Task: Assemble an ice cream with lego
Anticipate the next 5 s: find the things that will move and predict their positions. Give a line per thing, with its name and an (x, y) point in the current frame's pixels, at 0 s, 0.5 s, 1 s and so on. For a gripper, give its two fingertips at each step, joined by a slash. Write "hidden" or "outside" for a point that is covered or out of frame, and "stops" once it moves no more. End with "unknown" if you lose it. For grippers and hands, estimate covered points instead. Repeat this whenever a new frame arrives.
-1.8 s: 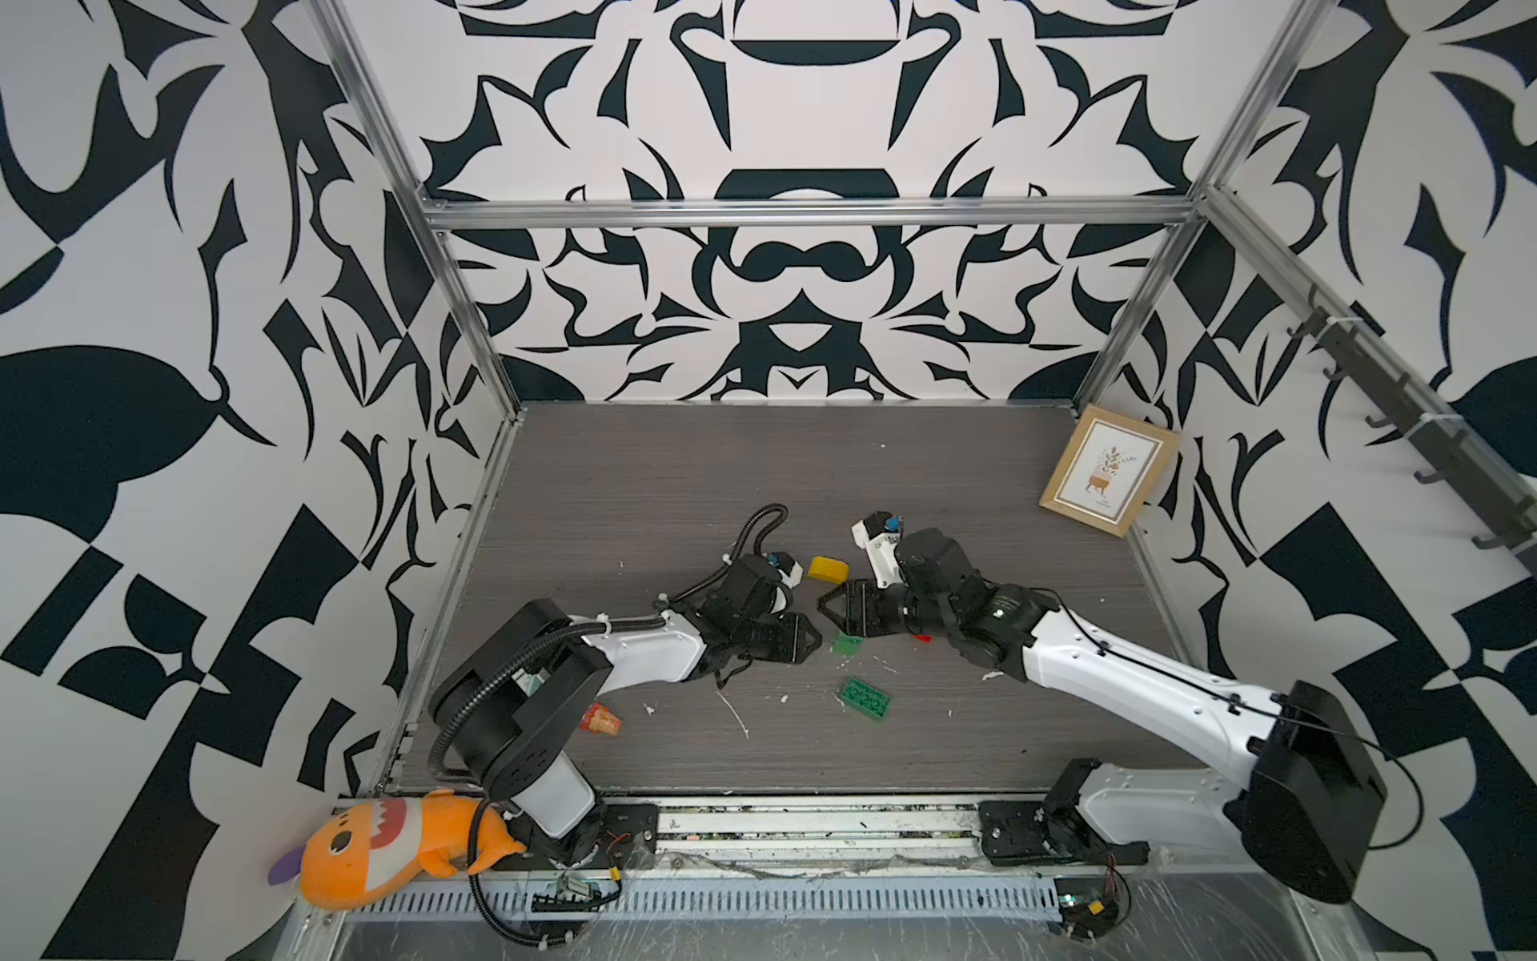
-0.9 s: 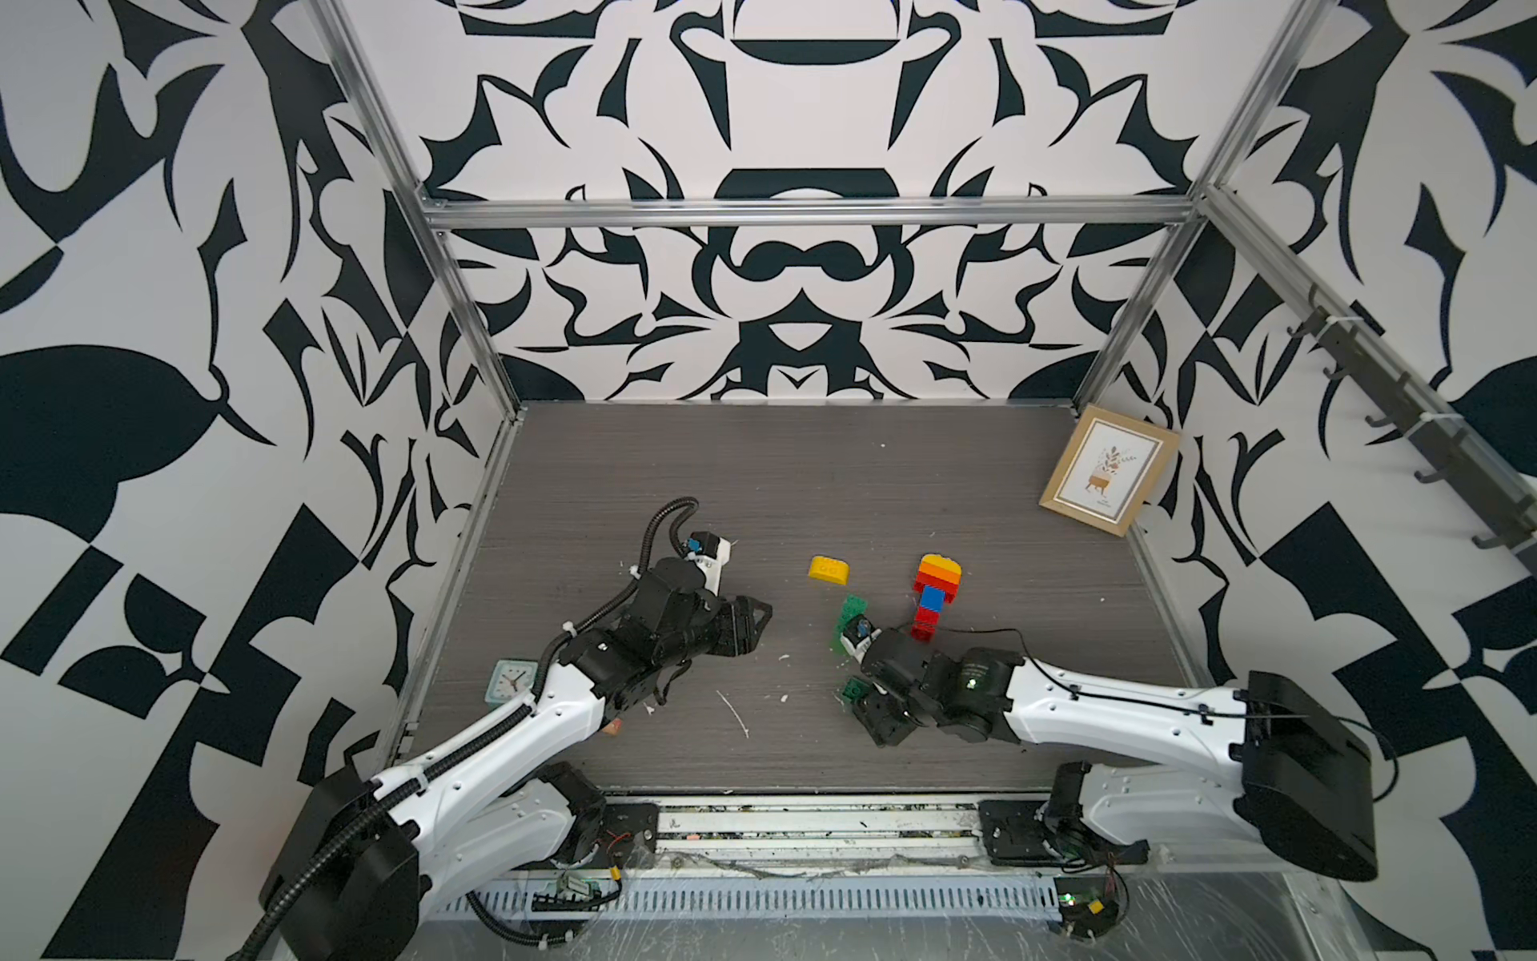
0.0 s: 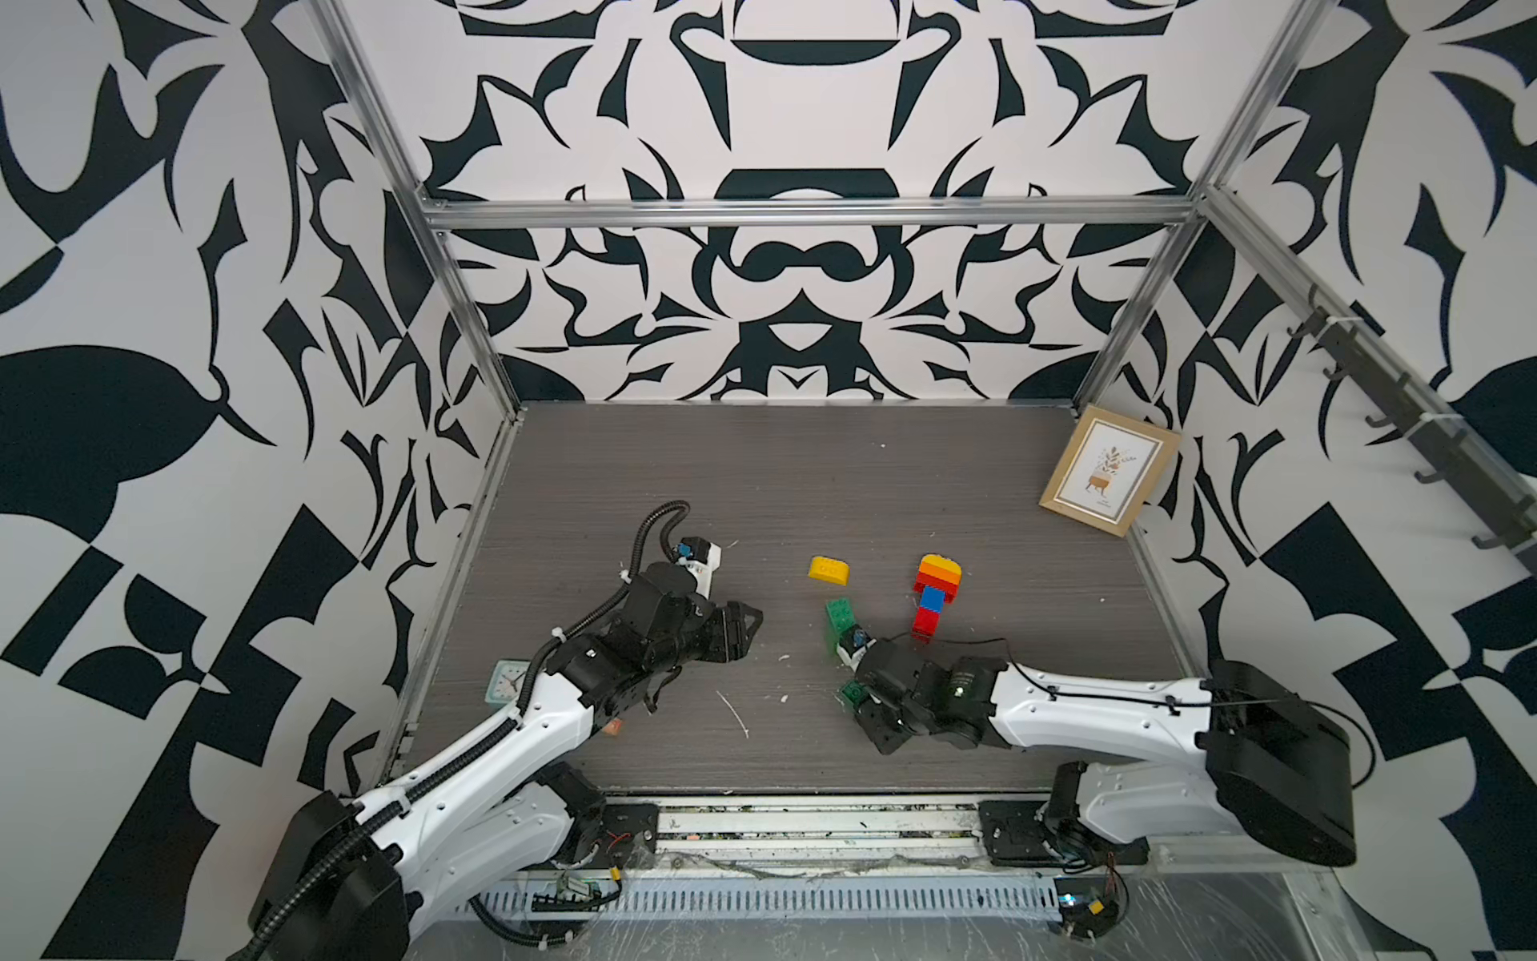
dark green flat lego brick: (862, 699) (855, 679) (825, 643) (800, 615) (789, 605) (778, 592) (742, 639) (727, 670) hidden hidden hidden
robot's left gripper: (727, 613)/(760, 615) (717, 599)/(765, 605) (766, 579)/(805, 612) (799, 566)/(809, 619) (812, 571)/(810, 615) (814, 570)/(816, 587) (737, 624)/(754, 622) (699, 663)/(743, 655) (633, 563)/(682, 548) (603, 554)/(658, 540) (598, 565)/(653, 550)
robot's right gripper: (857, 721)/(877, 705) (854, 712)/(868, 700) (804, 663)/(817, 648) (796, 637)/(803, 619) (792, 635)/(798, 615) (790, 627)/(799, 602) (844, 604)/(872, 586) (811, 672)/(842, 651) (734, 694)/(767, 673) (693, 704)/(729, 683) (699, 691)/(717, 679)

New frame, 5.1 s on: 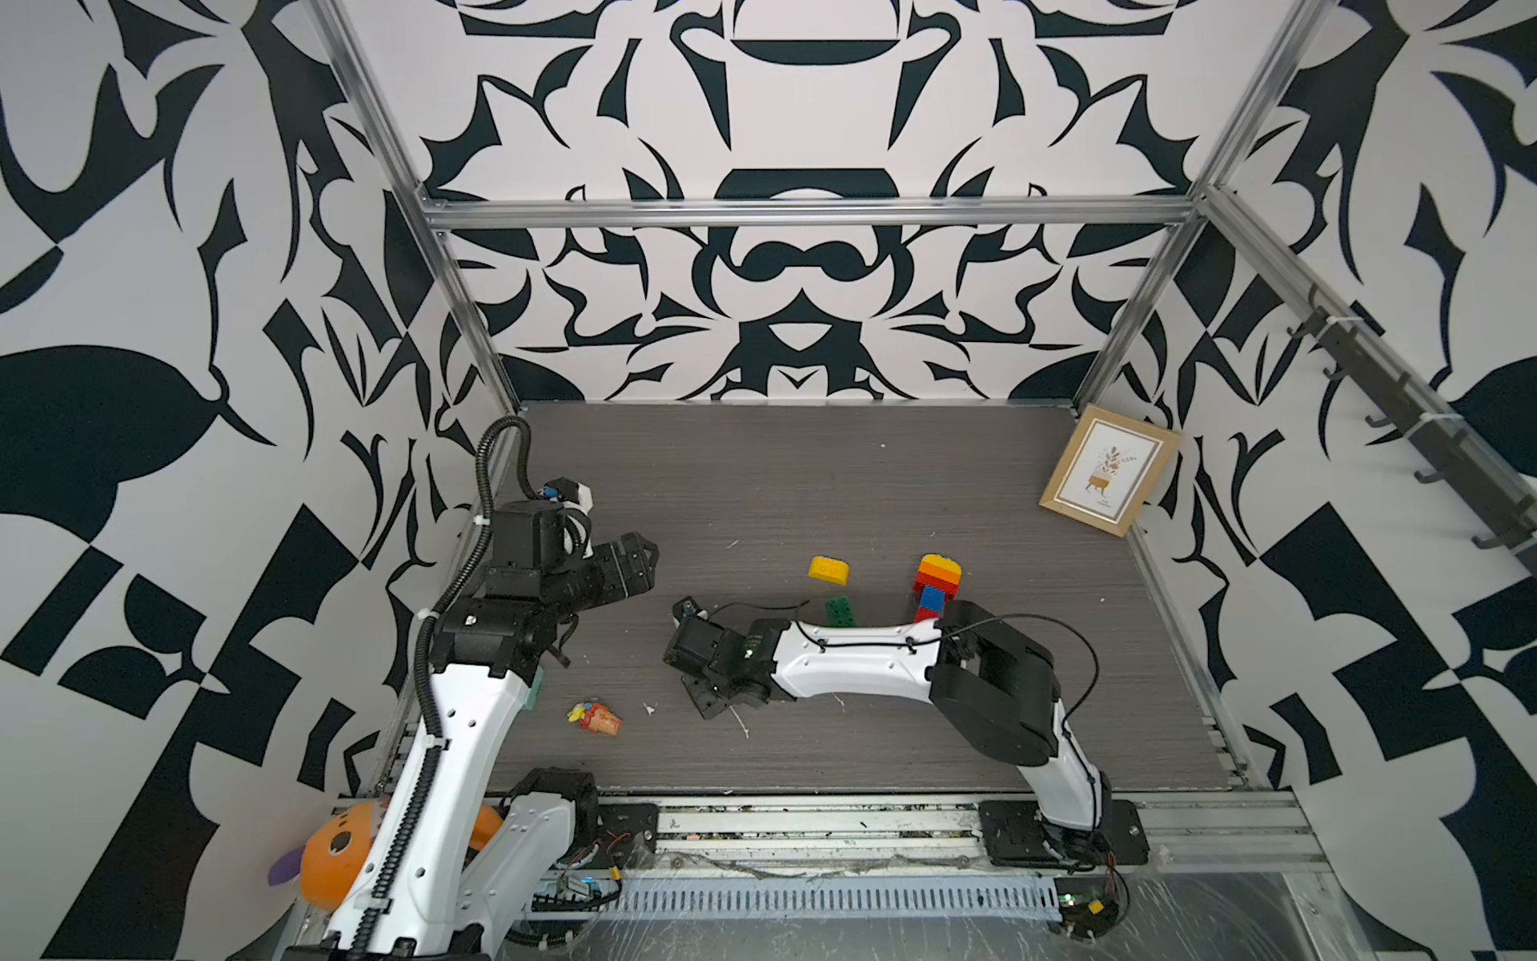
dark green flat lego brick: hidden (821, 572) (838, 610) stops
robot's left gripper: (599, 567)/(655, 552) (692, 605)/(737, 602) (726, 583)/(767, 591) stops
robot's right gripper: (702, 686)/(718, 675) (815, 581)/(834, 575) (838, 619)/(857, 613) (836, 623)/(855, 617) (832, 624)/(855, 618) (830, 625)/(862, 617) (829, 621)/(859, 613) stops

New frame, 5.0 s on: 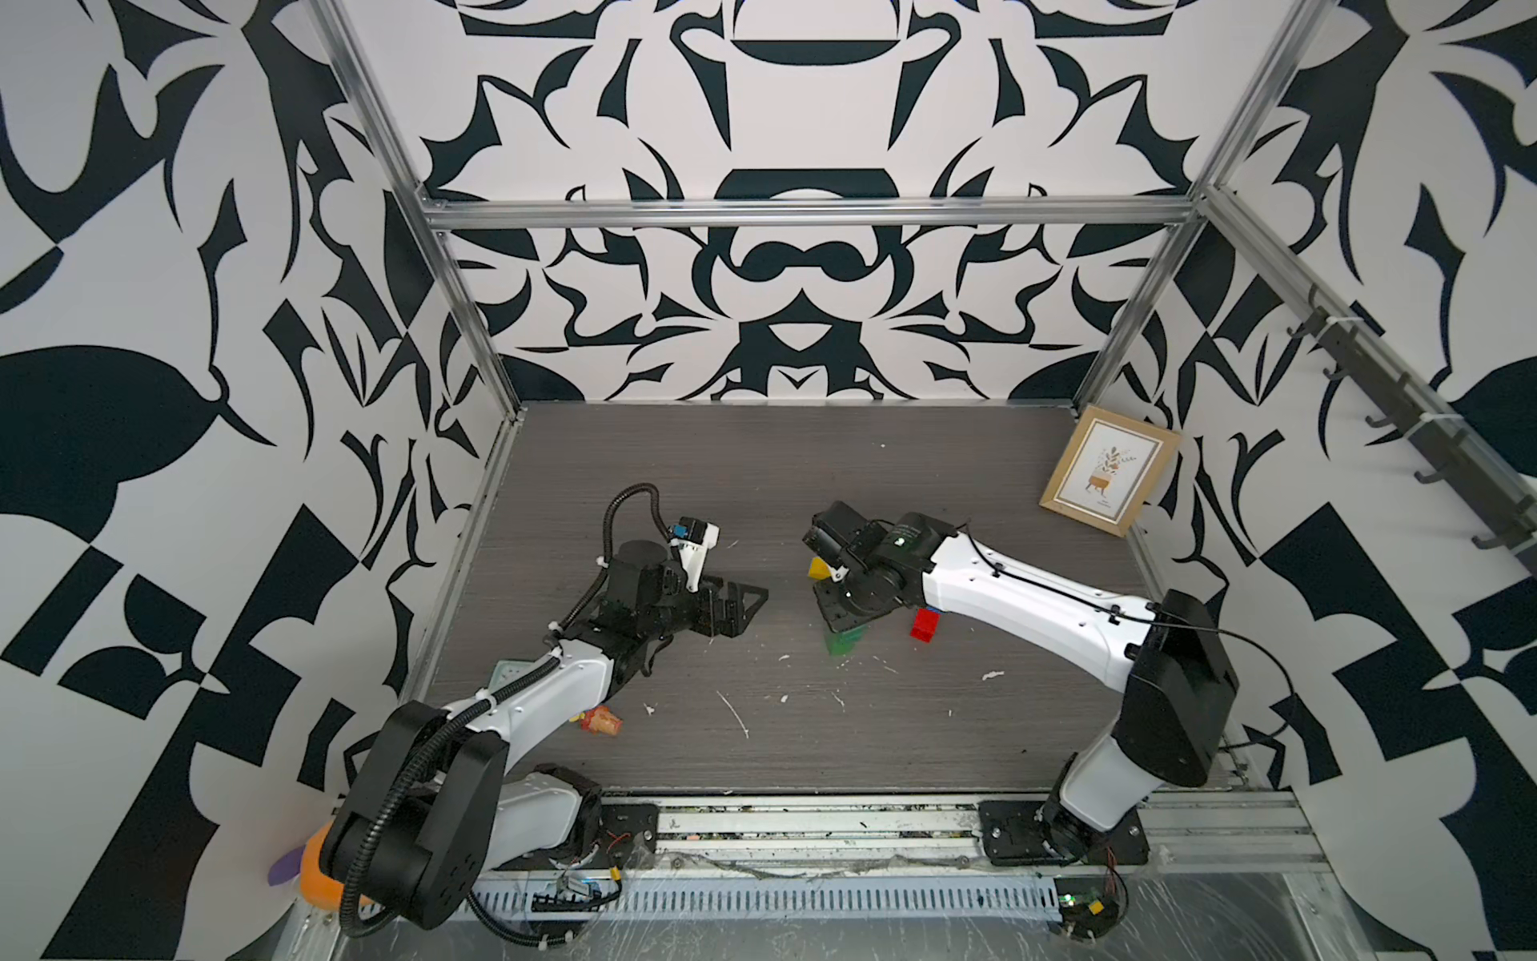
yellow rounded lego brick: (829, 569) (829, 569) (829, 569) (829, 569) (829, 569) (829, 569) (829, 569) (829, 567) (847, 548) (863, 535) (861, 534)
robot's right gripper: (830, 616)/(847, 610) (832, 618)/(850, 613) (830, 615)/(848, 609) (829, 619)/(856, 610) (834, 591)/(869, 579) (841, 573)/(870, 561) (819, 565)/(843, 550) (827, 569)/(852, 552) (853, 540)/(883, 530) (871, 529)/(905, 531) (855, 551)/(889, 556)

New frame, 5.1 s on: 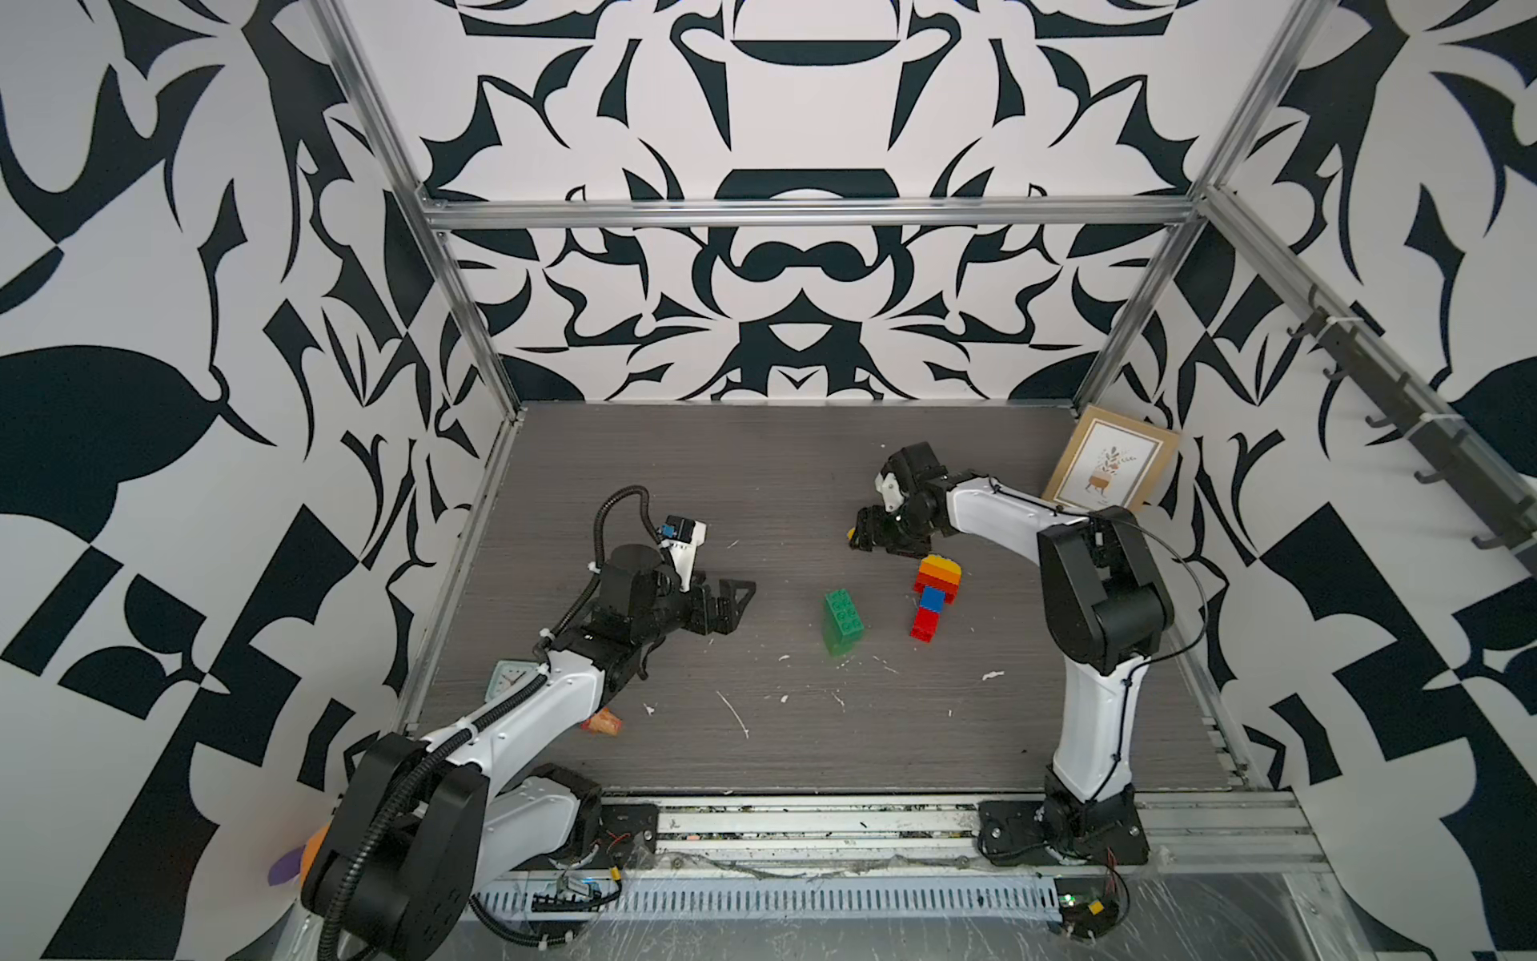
robot's right gripper: (850, 543)/(884, 549) (820, 525)/(855, 527) (835, 535)/(859, 530) (846, 534)/(862, 530) (847, 569)/(865, 563) (847, 615)/(866, 609) (843, 614)/(862, 609) (837, 618)/(856, 612) (830, 621)/(862, 612) (819, 613)/(857, 603) (820, 607)/(857, 598)

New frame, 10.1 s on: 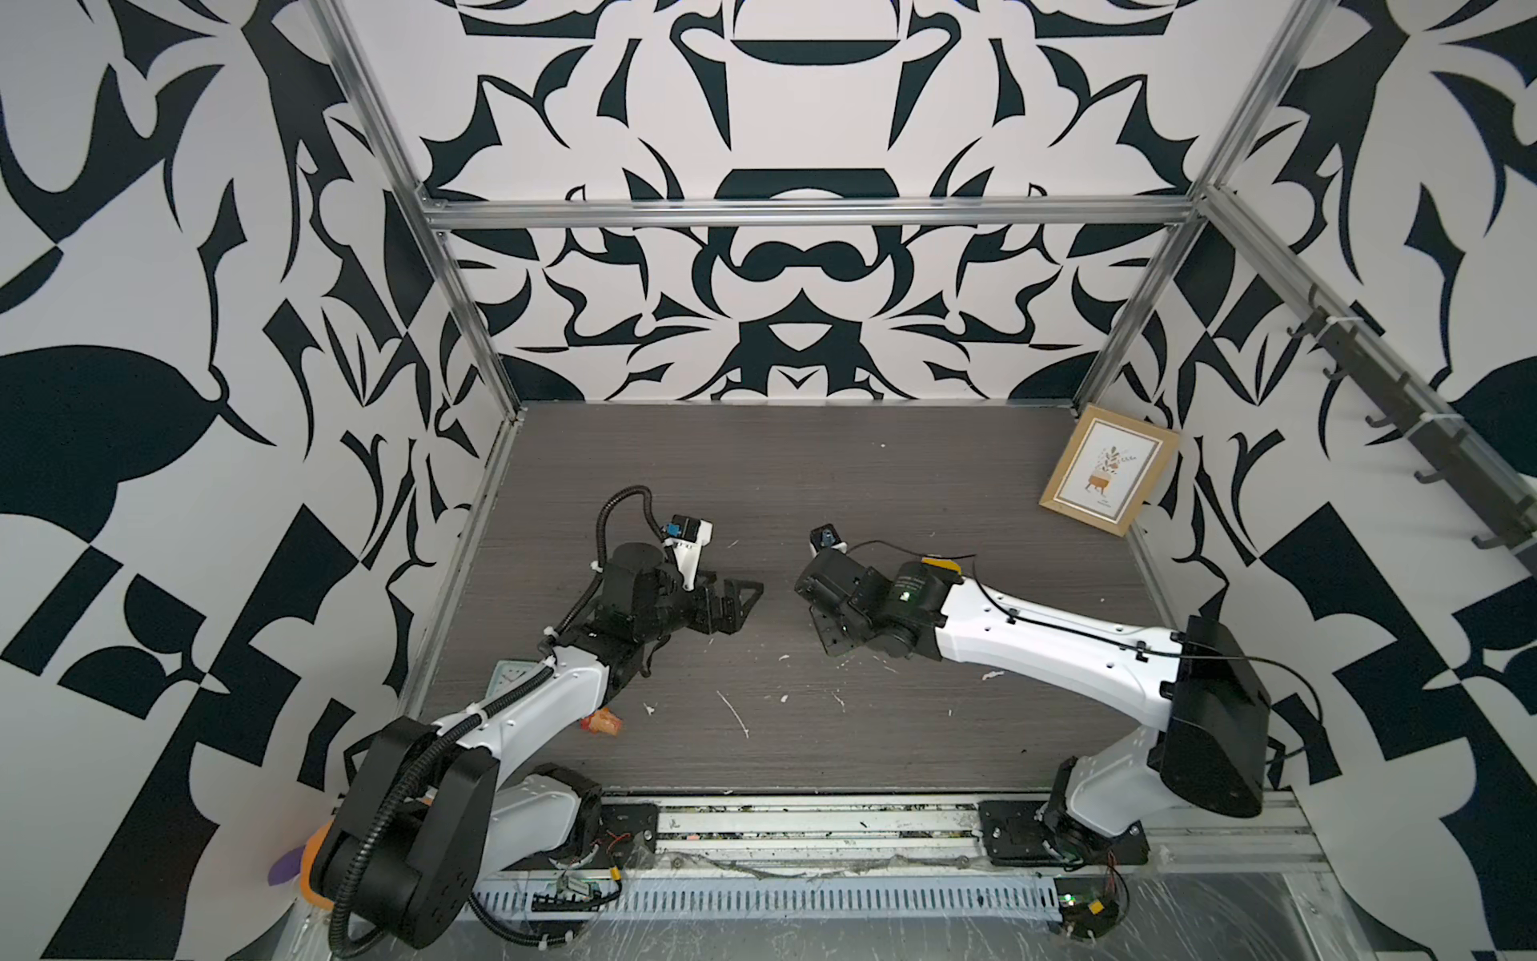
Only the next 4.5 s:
green lego stack: (841, 629) (834, 629) (818, 637) stops
robot's left gripper: (716, 575)/(760, 587) (716, 576)/(759, 587) (714, 574)/(758, 586) (712, 574)/(757, 586) (712, 573)/(757, 585) (709, 571)/(755, 582) (702, 568)/(749, 575) (624, 538)/(685, 534) (567, 538)/(626, 533) (590, 548)/(645, 548)
robot's right gripper: (825, 619)/(850, 608) (832, 617)/(851, 610) (841, 601)/(856, 602) (839, 598)/(852, 601) (861, 587)/(886, 595) (845, 650)/(876, 655) (823, 606)/(855, 612) (868, 538)/(906, 541) (976, 568)/(1036, 572) (968, 556)/(1026, 556)

